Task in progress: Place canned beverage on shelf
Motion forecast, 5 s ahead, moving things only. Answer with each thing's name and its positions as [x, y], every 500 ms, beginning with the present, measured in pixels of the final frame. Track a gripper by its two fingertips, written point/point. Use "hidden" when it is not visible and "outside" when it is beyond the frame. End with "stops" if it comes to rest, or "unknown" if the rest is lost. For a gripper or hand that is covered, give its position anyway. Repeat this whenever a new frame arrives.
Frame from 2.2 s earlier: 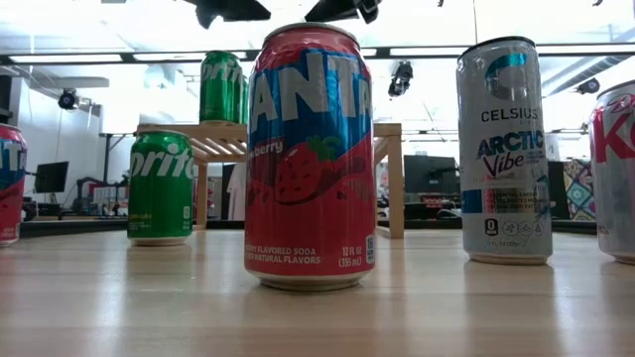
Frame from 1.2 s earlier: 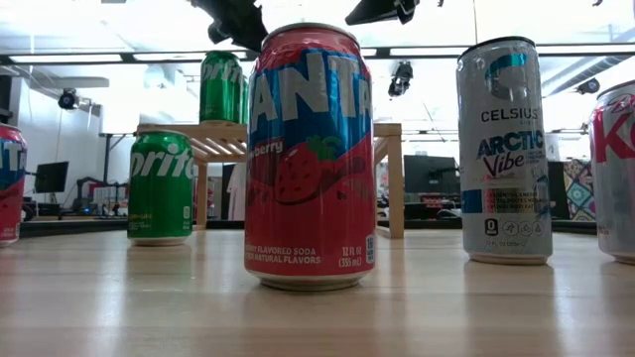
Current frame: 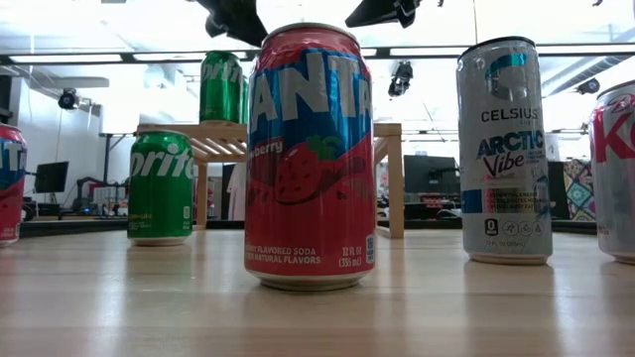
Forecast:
robot's left gripper: [271, 47]/[271, 47] [267, 9]/[267, 9] outside outside outside outside stops
robot's right gripper: [346, 25]/[346, 25] [346, 31]/[346, 31] [345, 62]/[345, 62] [358, 86]/[358, 86] [357, 100]/[357, 100] [345, 101]/[346, 101] [339, 107]/[339, 107] [340, 112]/[340, 112] [340, 109]/[340, 109] [338, 104]/[338, 104] [336, 102]/[336, 102]

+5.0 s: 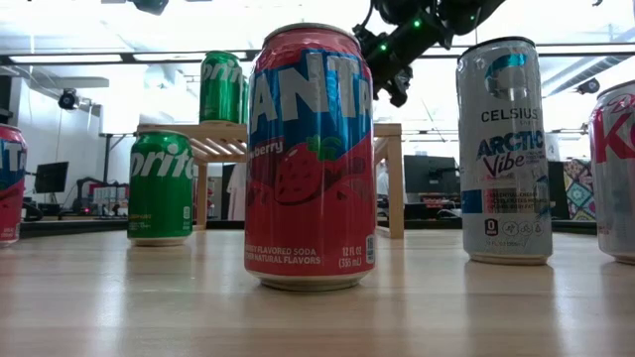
robot's right gripper: [336, 102]/[336, 102] [338, 105]/[338, 105] [334, 101]/[334, 101] [331, 100]/[331, 100] [319, 96]/[319, 96] [329, 98]/[329, 98] [340, 98]/[340, 98] [321, 103]/[321, 103] [314, 95]/[314, 95] [313, 96]/[313, 96] [322, 47]/[322, 47]

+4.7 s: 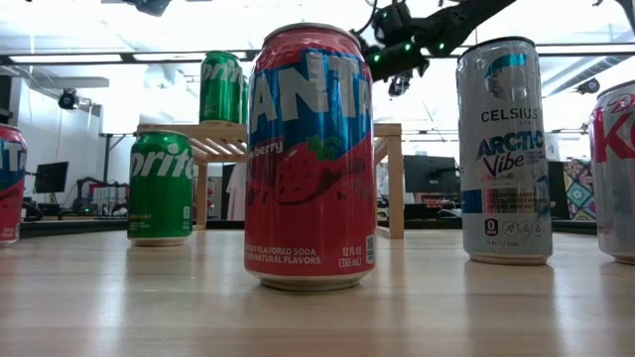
robot's right gripper: [316, 86]/[316, 86] [318, 8]/[318, 8] outside outside outside outside [360, 4]/[359, 5] outside/[346, 38] [352, 27]/[319, 81] [325, 77]/[301, 117] [309, 108]/[296, 131]

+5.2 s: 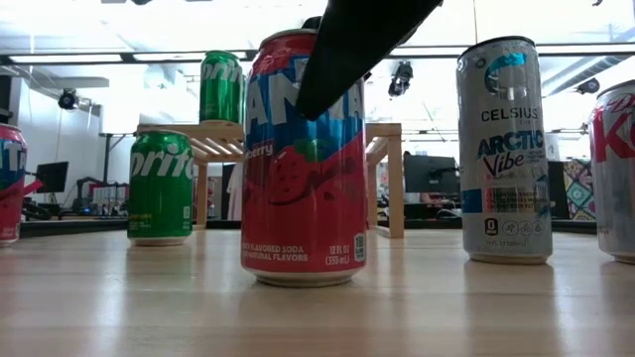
red strawberry Fanta can: [304, 159] [294, 62] [293, 15] [305, 11] [326, 38] [347, 66] [365, 90] [366, 101] [366, 106] [364, 110] [363, 111]
robot's right gripper: [308, 106]/[296, 129] [292, 8]/[293, 55] outside/[288, 5] outside/[325, 20] [360, 56]/[365, 65] [361, 64]/[364, 74] [362, 75]/[367, 83] [364, 93]/[369, 100] [362, 93]/[367, 101] [361, 104]/[367, 110] [360, 105]/[366, 110]

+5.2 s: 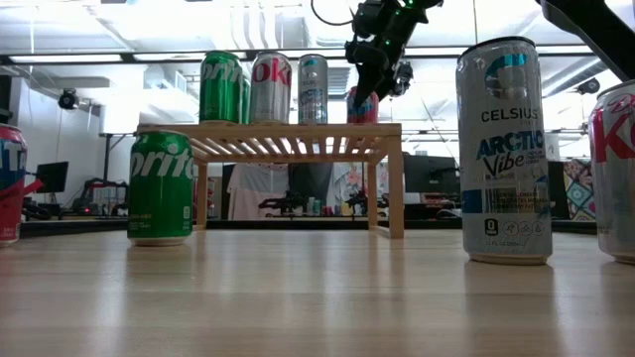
robot's right gripper: [360, 105]/[366, 111] [357, 103]/[364, 110] [353, 97]/[361, 104] [352, 68]/[362, 77] [366, 25]/[368, 37] [376, 53]/[377, 57] [385, 107]/[386, 108] [379, 109]/[379, 109] [377, 112]/[377, 112] [378, 95]/[378, 95] [366, 36]/[366, 36]

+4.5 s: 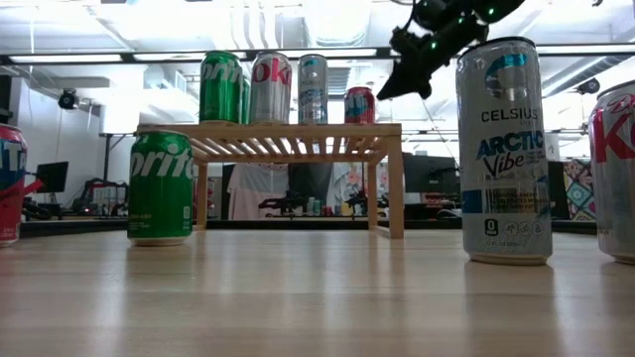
robot's left gripper: outside outside outside outside outside outside [144, 57]/[144, 57] [150, 64]/[150, 59] [162, 86]/[157, 72] [167, 114]/[169, 116] [167, 128]/[170, 135]
robot's right gripper: [378, 95]/[378, 95] [366, 36]/[366, 36] outside outside outside outside outside stops

